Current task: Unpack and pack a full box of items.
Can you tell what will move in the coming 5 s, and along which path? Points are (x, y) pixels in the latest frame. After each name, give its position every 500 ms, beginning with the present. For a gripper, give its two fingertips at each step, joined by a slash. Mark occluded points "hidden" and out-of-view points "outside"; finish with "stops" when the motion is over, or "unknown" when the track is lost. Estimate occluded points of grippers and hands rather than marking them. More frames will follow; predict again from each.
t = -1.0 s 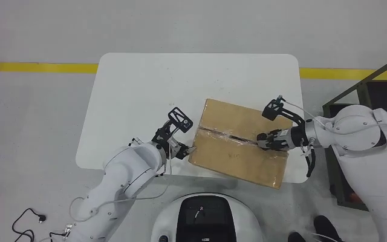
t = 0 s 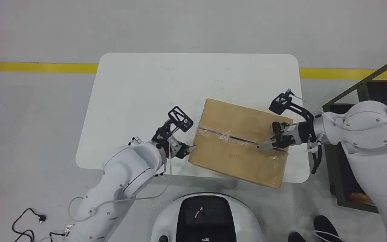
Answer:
robot's left gripper: (169, 121)/(197, 150) (171, 113)/(201, 145) (162, 104)/(197, 136) (139, 89)/(183, 117) stops
robot's right gripper: (258, 149)/(275, 130) (258, 118)/(269, 109) (255, 112)/(255, 112) (223, 128)/(223, 128) (203, 135)/(203, 134) (220, 135)/(221, 135) (247, 138)/(247, 138) (267, 135)/(267, 134) (211, 133)/(212, 133) (195, 129)/(195, 128) (228, 133)/(228, 133)

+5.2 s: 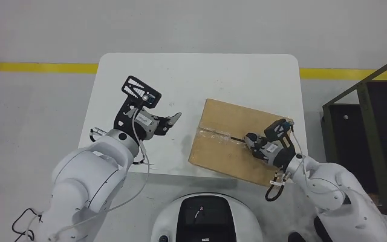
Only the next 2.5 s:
brown cardboard box: (241, 142) (232, 142) (223, 141) (212, 140) (206, 139) (206, 139)
robot's right gripper: (243, 138)/(243, 138) (300, 137)/(301, 137) (291, 144)/(291, 144) (249, 132)/(249, 131) (271, 101)/(271, 101) (294, 97)/(295, 97)

